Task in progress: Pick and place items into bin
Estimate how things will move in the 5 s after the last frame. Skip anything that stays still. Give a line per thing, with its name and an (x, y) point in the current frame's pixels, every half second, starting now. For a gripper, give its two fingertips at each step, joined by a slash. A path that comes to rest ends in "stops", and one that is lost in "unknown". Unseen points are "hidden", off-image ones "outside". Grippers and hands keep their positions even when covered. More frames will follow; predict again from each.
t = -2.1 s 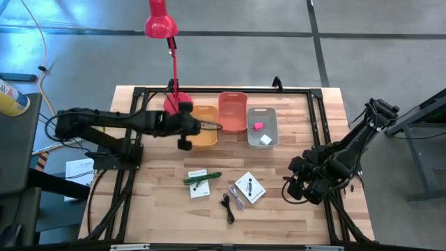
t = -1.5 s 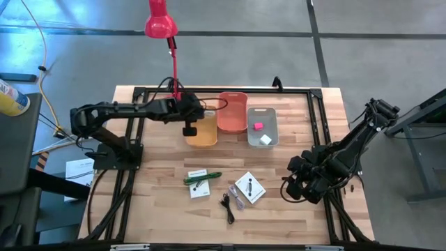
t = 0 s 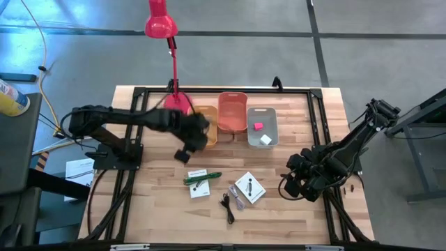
green coiled cable: (203, 178) (203, 178) (203, 178) (203, 178) (203, 178) (203, 178) (205, 180) (207, 166) (210, 140) (207, 123) (204, 120)
robot's left gripper: (204, 148)/(202, 151) (196, 172)/(194, 176) (194, 180)/(193, 184) (196, 179)/(195, 187) (196, 178)/(194, 187) (193, 179)/(193, 184) (193, 181)/(193, 182) (205, 177)/(204, 178) (204, 143)/(204, 143) (195, 116)/(195, 116) (190, 118)/(190, 118)

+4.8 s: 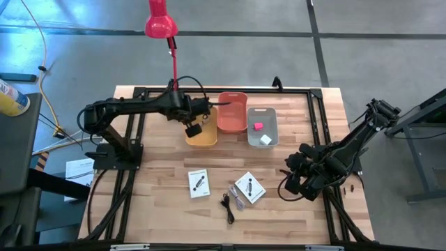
green coiled cable: (203, 117) (205, 124) (205, 128) (205, 130) hidden (205, 131) stops
robot's left gripper: (189, 115)/(189, 115) (192, 123)/(192, 124) (194, 123)/(195, 125) (198, 125)/(202, 133) (218, 163)/(213, 172) (218, 185)/(213, 191) (225, 201)/(221, 207) (236, 209)/(230, 216) (235, 205)/(226, 210) (230, 203)/(224, 207) (225, 202)/(221, 205)
robot's right gripper: (281, 169)/(284, 160) (282, 168)/(285, 159) (282, 169)/(285, 160) (282, 169)/(285, 160) (282, 174)/(285, 165) (264, 191)/(265, 183) (258, 196)/(260, 188) (269, 204)/(270, 195) stops

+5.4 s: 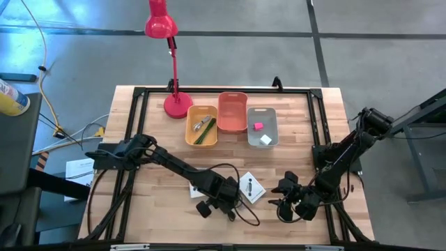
black coiled cable: (228, 207) (233, 202) (242, 181) (237, 143) (232, 114) (222, 118) (213, 121) (206, 124) hidden hidden (201, 130)
robot's left gripper: (223, 202)/(222, 203) (227, 198)/(227, 199) (226, 170)/(225, 171) (217, 134)/(217, 135) (211, 112)/(211, 112) (209, 109)/(209, 109) (199, 114)/(199, 115) (198, 118)/(198, 119) (196, 117)/(198, 120) (200, 129)/(201, 135) (220, 157)/(219, 163)

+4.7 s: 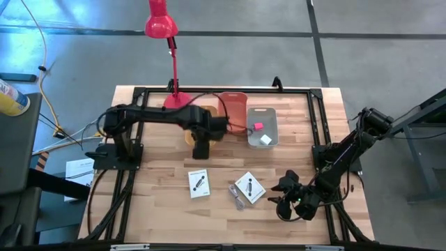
lavender coiled cable: (236, 197) (236, 197) (236, 197) (236, 197) (236, 197) (236, 197) (239, 194) (241, 191) (241, 173) (238, 143) (236, 114)
robot's left gripper: (205, 139)/(205, 145) (233, 177)/(230, 183) (237, 189)/(234, 193) (238, 192)/(233, 198) (238, 193)/(232, 199) (237, 189)/(233, 193) (232, 194)/(230, 196) (231, 191)/(230, 192) (230, 163)/(230, 164) (221, 126)/(221, 127) (217, 113)/(217, 114)

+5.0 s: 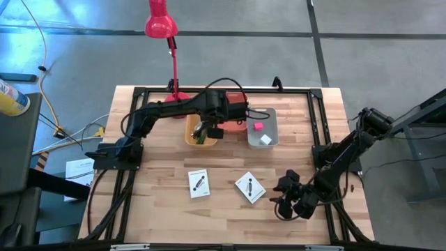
lavender coiled cable: (236, 114) (228, 116) (216, 119) (204, 123) (201, 123) (199, 126) stops
robot's left gripper: (217, 113)/(217, 114) (211, 107)/(211, 108) (194, 121)/(194, 122) (198, 118)/(198, 119) (200, 117)/(201, 118) (197, 116)/(200, 120) (213, 126)/(214, 132) (227, 159)/(227, 165) (233, 186)/(233, 192) (237, 196)/(238, 202) (235, 198)/(236, 203)
robot's right gripper: (270, 199)/(272, 191) (270, 199)/(273, 190) (270, 197)/(272, 188) (268, 194)/(271, 186) (268, 194)/(271, 185) (268, 195)/(271, 187) (268, 195)/(271, 186) (268, 189)/(271, 182) (264, 185)/(268, 179) stops

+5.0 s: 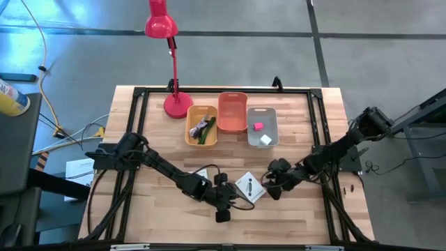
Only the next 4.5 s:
white product box: (250, 188) (250, 188) (250, 188) (246, 190) (242, 192) stops
robot's left gripper: (235, 198)/(236, 203) (235, 197)/(235, 202) (236, 197)/(237, 202) (238, 194)/(239, 199) (231, 195)/(232, 200) (230, 196)/(230, 201) (227, 191)/(227, 196) (231, 188)/(232, 194) (233, 190)/(233, 195) (232, 194)/(232, 199)
robot's right gripper: (262, 185)/(265, 178) (263, 181)/(266, 174) (261, 186)/(264, 180) (256, 193)/(259, 188) (249, 202)/(251, 196) (250, 200)/(254, 196) (249, 198)/(253, 194) (249, 195)/(253, 191) stops

